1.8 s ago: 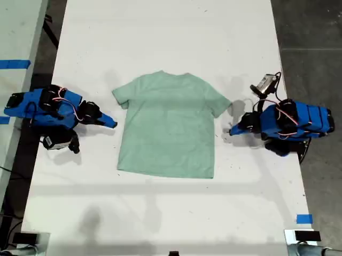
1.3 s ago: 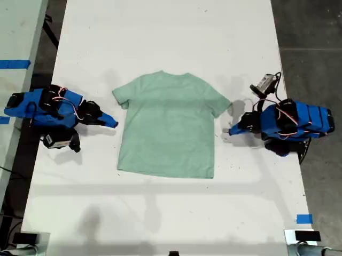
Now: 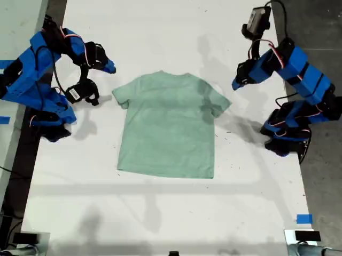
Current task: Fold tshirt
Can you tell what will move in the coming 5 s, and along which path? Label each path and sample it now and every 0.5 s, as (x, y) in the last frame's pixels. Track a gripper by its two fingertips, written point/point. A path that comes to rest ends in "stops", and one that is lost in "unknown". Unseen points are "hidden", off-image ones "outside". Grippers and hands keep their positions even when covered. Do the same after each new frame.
mint green t-shirt: (169, 125) (169, 125) (169, 125) (169, 125) (174, 124) (177, 124) (171, 125) (171, 125) (171, 125) (171, 125) (165, 122)
robot's left gripper: (113, 72)/(113, 72) (112, 73)/(112, 73) (112, 73)/(112, 73) (112, 74)/(112, 74) (113, 74)/(113, 74) (113, 74)/(113, 74) (113, 74)/(113, 74) (112, 76)/(114, 76) (113, 76)/(125, 75) (121, 85)/(135, 85) (124, 89)/(125, 89)
robot's right gripper: (235, 86)/(235, 86) (238, 80)/(230, 82) (236, 90)/(223, 93) (235, 100)/(223, 104) (234, 99)/(233, 99) (220, 84)/(219, 85) (184, 98)/(183, 99) (200, 81)/(189, 84) (222, 88)/(212, 91) (229, 92)/(220, 95) (236, 96)/(227, 98)

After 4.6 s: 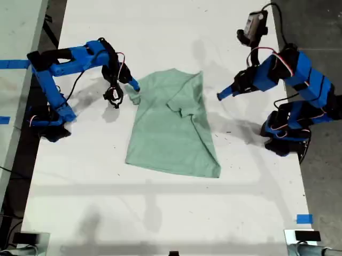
mint green t-shirt: (171, 125) (163, 121) (161, 119) stops
robot's left gripper: (121, 89)/(134, 90) (123, 85)/(124, 85) (117, 74)/(118, 74) (156, 83)/(156, 83) (163, 83)/(175, 84) (136, 93)/(148, 94) (112, 118)/(114, 118) (110, 121)/(115, 122) (109, 121)/(114, 121) (110, 121)/(116, 121) (112, 123)/(117, 123)
robot's right gripper: (231, 93)/(222, 95) (237, 97)/(228, 99) (237, 97)/(228, 99) (236, 100)/(227, 101) (236, 101)/(227, 103) (233, 106)/(224, 108) (222, 118)/(213, 121) (212, 127)/(201, 132) (202, 134)/(189, 141) (208, 141)/(196, 147) (207, 140)/(206, 141)

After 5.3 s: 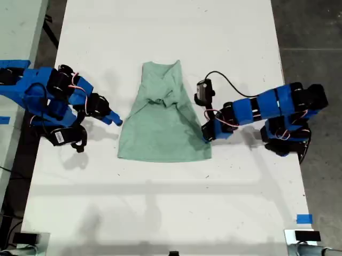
mint green t-shirt: (163, 117) (163, 118) (161, 118) (160, 117) (160, 117) (160, 117) (160, 117) (158, 118) (154, 120) (149, 122) (148, 123)
robot's left gripper: (112, 124)/(117, 124) (113, 125)/(118, 125) (113, 125)/(118, 126) (113, 126)/(120, 126) (114, 128)/(124, 129) (110, 129)/(121, 131) (121, 134)/(133, 135) (122, 132)/(133, 133) (120, 134)/(120, 134) (115, 135)/(115, 135) (113, 132)/(113, 132)
robot's right gripper: (206, 139)/(206, 139) (208, 139)/(208, 139) (188, 140)/(187, 140) (180, 143)/(167, 149) (196, 133)/(184, 138) (199, 133)/(188, 139) (201, 133)/(190, 139) (203, 134)/(193, 139) stops

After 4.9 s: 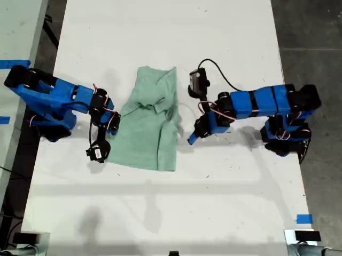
mint green t-shirt: (148, 123) (150, 122) (151, 121) (152, 121) (152, 121) (152, 121) (152, 121) (152, 121) (152, 120) (154, 124) (157, 131)
robot's left gripper: (113, 132)/(113, 133) (127, 132)/(127, 132) (144, 136)/(145, 137) (141, 136)/(150, 138) (129, 138)/(145, 142) (114, 154)/(129, 158) (117, 145)/(131, 149) (123, 145)/(133, 148) (126, 150)/(129, 151) (130, 150)/(130, 150) (135, 160)/(136, 161)
robot's right gripper: (203, 135)/(193, 140) (202, 136)/(192, 140) (202, 137)/(194, 141) (206, 136)/(197, 140) (204, 138)/(196, 142) (186, 149)/(176, 154) (184, 150)/(173, 155) (183, 148)/(172, 153) (181, 148)/(174, 152) (178, 150)/(178, 150) (186, 154)/(185, 154)

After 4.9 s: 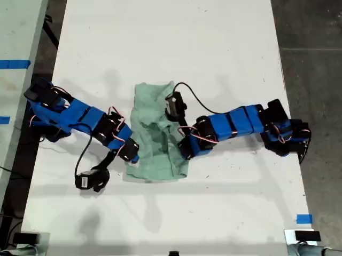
mint green t-shirt: (157, 133) (158, 125) (156, 110) (156, 109) (156, 109) (156, 109) (156, 109) (156, 109) (155, 109) (155, 107) (157, 98)
robot's left gripper: (135, 159)/(135, 159) (137, 145)/(137, 145) (139, 100)/(139, 100) (119, 63)/(132, 61) (117, 83)/(121, 83) (118, 123)/(118, 123) stops
robot's right gripper: (185, 155)/(185, 155) (180, 134)/(180, 134) (177, 101)/(177, 101) (211, 74)/(198, 73) (238, 91)/(224, 91) (240, 127)/(240, 127) (229, 127)/(229, 127) (176, 119)/(176, 119) (155, 132)/(155, 132) (157, 120)/(157, 120) (163, 94)/(163, 94)

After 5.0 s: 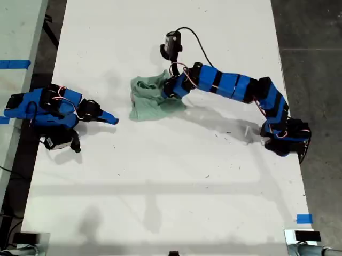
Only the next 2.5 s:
robot's right gripper: (163, 94)/(163, 94) (160, 89)/(160, 89) (158, 76)/(158, 76) (184, 99)/(184, 99) (192, 99)/(192, 99) (180, 98)/(180, 98)

